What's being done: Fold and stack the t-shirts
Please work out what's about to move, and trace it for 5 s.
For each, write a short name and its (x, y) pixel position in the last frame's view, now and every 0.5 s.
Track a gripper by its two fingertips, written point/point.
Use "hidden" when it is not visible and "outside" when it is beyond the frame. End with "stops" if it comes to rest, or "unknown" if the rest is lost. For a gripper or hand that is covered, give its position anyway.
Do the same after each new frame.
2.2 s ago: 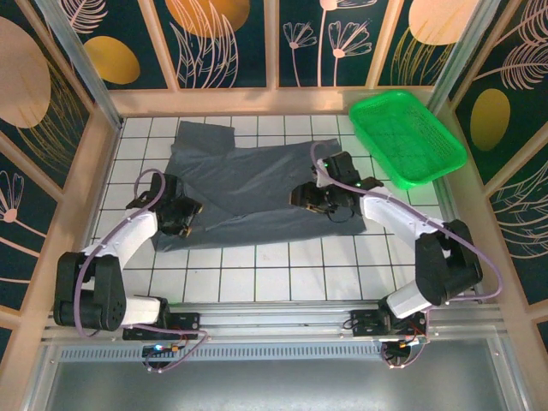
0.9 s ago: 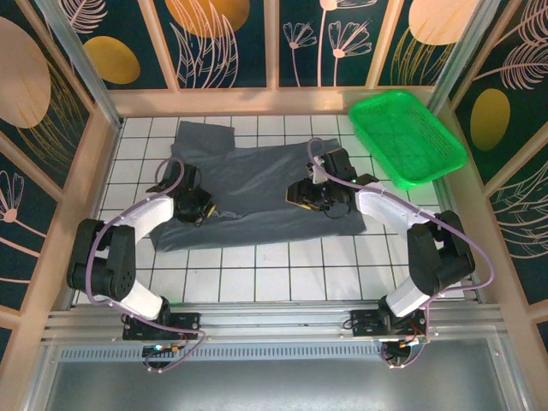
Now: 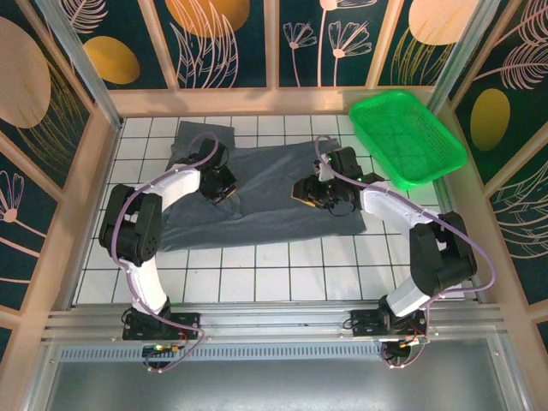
dark gray t-shirt: (253, 190) (253, 190) (253, 190) (253, 192) (250, 204) (248, 215) stops
robot's left gripper: (231, 191)/(231, 191) (226, 191)/(238, 182) (197, 213)/(204, 205) (187, 225)/(194, 216) (180, 231)/(188, 224) (174, 246)/(182, 238) (166, 175)/(174, 167) (180, 135)/(187, 130) (181, 139)/(192, 133) (186, 139)/(194, 134) (198, 140)/(199, 140)
robot's right gripper: (293, 194)/(302, 199) (296, 199)/(305, 203) (332, 203)/(339, 209) (337, 220)/(344, 225) (333, 247)/(342, 252) (331, 261)/(340, 266) (329, 195)/(340, 202) (317, 155)/(328, 160) (315, 159)/(326, 164) stops

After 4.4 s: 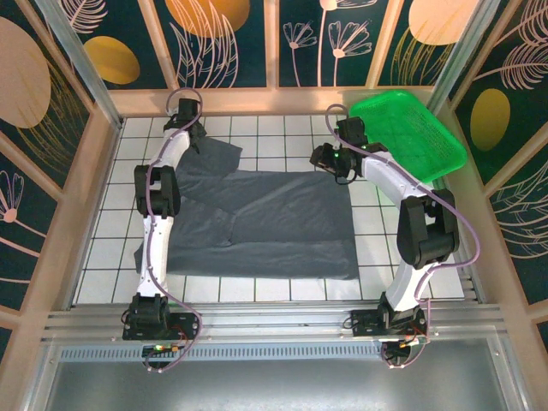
dark gray t-shirt: (247, 217) (247, 217) (247, 217) (247, 217) (247, 217) (248, 218) (248, 225) (249, 232) (249, 237) stops
robot's left gripper: (185, 138)/(196, 132) (196, 140)/(197, 139) (195, 143)/(195, 143) (192, 137)/(192, 137) (193, 135)/(194, 135) (192, 133)/(193, 133) (185, 135)/(185, 135) (168, 167)/(169, 167) (151, 222)/(151, 222) (134, 221)/(134, 220) (139, 257)/(139, 257)
robot's right gripper: (314, 160)/(325, 166) (314, 159)/(324, 165) (334, 170)/(344, 176) (338, 168)/(347, 172) (342, 170)/(346, 172) (343, 170)/(343, 170) (344, 165)/(344, 165) (347, 175)/(347, 175) (350, 214)/(350, 214) (352, 212)/(353, 212) (355, 232)/(355, 232)

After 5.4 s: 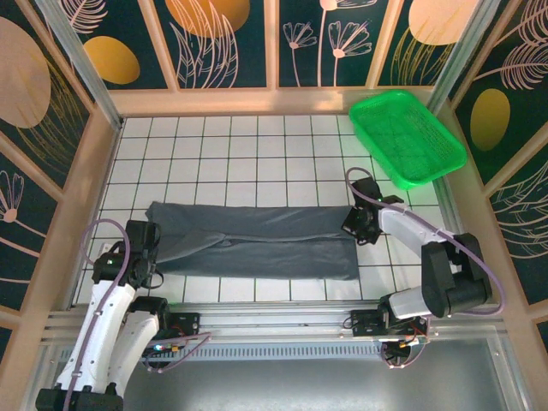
dark gray t-shirt: (248, 241) (248, 242) (248, 242) (247, 242) (247, 233) (252, 215) (255, 203) stops
robot's left gripper: (141, 263)/(142, 262) (142, 264)/(142, 264) (141, 264)/(145, 253) (161, 212)/(167, 203) (149, 216)/(152, 212) (147, 182)/(150, 178) (183, 174)/(189, 169) (201, 193)/(208, 189) (204, 196)/(209, 194) (209, 195)/(210, 195) (228, 216)/(229, 215)
robot's right gripper: (354, 233)/(354, 233) (355, 238)/(355, 238) (355, 232)/(362, 237) (345, 223)/(347, 224) (344, 218)/(347, 220) (335, 168)/(343, 172) (299, 171)/(312, 177) (284, 180)/(296, 186) stops

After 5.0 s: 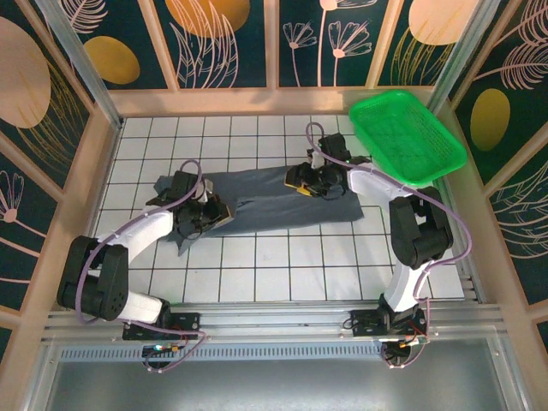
dark gray t-shirt: (255, 204) (254, 205) (254, 205) (254, 205) (254, 205) (255, 203) (257, 201) (257, 201) (258, 200) (260, 197) (277, 201)
robot's left gripper: (228, 215)/(228, 215) (230, 227)/(240, 221) (173, 219)/(180, 213) (169, 223)/(176, 218) (174, 219)/(174, 218) (172, 207)/(172, 207) (168, 186)/(169, 185) (168, 188)/(170, 186) (173, 188)/(179, 181) (197, 193)/(200, 188) (241, 145)/(244, 140)
robot's right gripper: (286, 182)/(297, 189) (287, 185)/(299, 191) (265, 194)/(276, 197) (262, 193)/(273, 196) (261, 189)/(272, 192) (263, 187)/(273, 190) (269, 182)/(280, 186) (276, 184)/(286, 188) (325, 174)/(329, 175) (335, 189)/(338, 190) (310, 247)/(315, 250)

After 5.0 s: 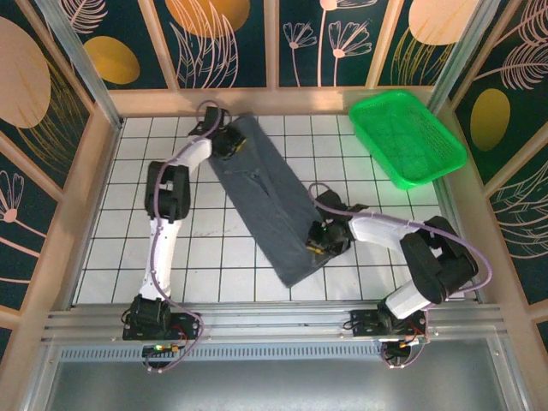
dark gray t-shirt: (277, 201) (282, 205) (282, 205) (281, 206) (280, 206) (280, 204) (280, 190) (280, 177) (280, 171) stops
robot's left gripper: (239, 145)/(242, 141) (275, 138)/(282, 128) (251, 180)/(262, 174) (232, 279)/(244, 275) (241, 287)/(250, 285) (250, 267)/(250, 266) (254, 190)/(255, 189) (250, 178)/(250, 177) (239, 183)/(252, 172) (239, 223)/(248, 211) (249, 218)/(250, 216)
robot's right gripper: (311, 247)/(315, 249) (282, 251)/(293, 259) (314, 261)/(329, 267) (321, 278)/(327, 279) (315, 282)/(315, 282) (314, 269)/(314, 269) (314, 195)/(314, 195) (310, 171)/(310, 172) (310, 168)/(324, 176) (311, 211)/(325, 220) (311, 215)/(314, 217)

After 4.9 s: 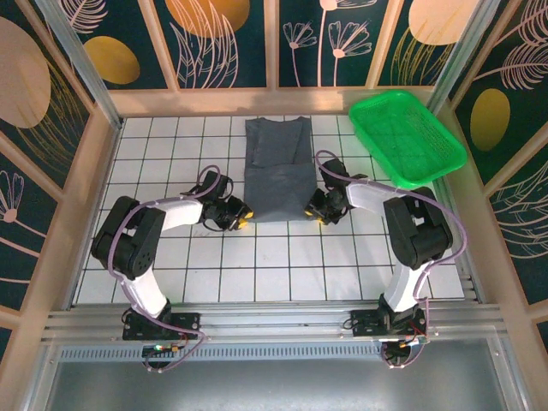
dark gray t-shirt: (280, 171) (280, 170) (279, 188) (283, 183) (281, 174) (282, 172) (282, 172) (267, 169) (193, 153) (157, 149) (152, 150)
robot's left gripper: (247, 220)/(250, 215) (249, 215)/(249, 214) (245, 230)/(245, 230) (248, 190)/(248, 189) (254, 142)/(254, 142) (241, 158)/(250, 143) (278, 203)/(286, 185) (285, 190)/(286, 189) (203, 165)/(203, 165) (158, 169)/(158, 168) (146, 181)/(157, 162)
robot's right gripper: (310, 213)/(316, 218) (313, 213)/(313, 213) (308, 239)/(308, 240) (309, 203)/(309, 203) (314, 152)/(314, 152) (316, 134)/(330, 147) (324, 167)/(337, 180) (325, 163)/(337, 177) (321, 160)/(334, 173) (310, 152)/(321, 163) (305, 140)/(320, 156)

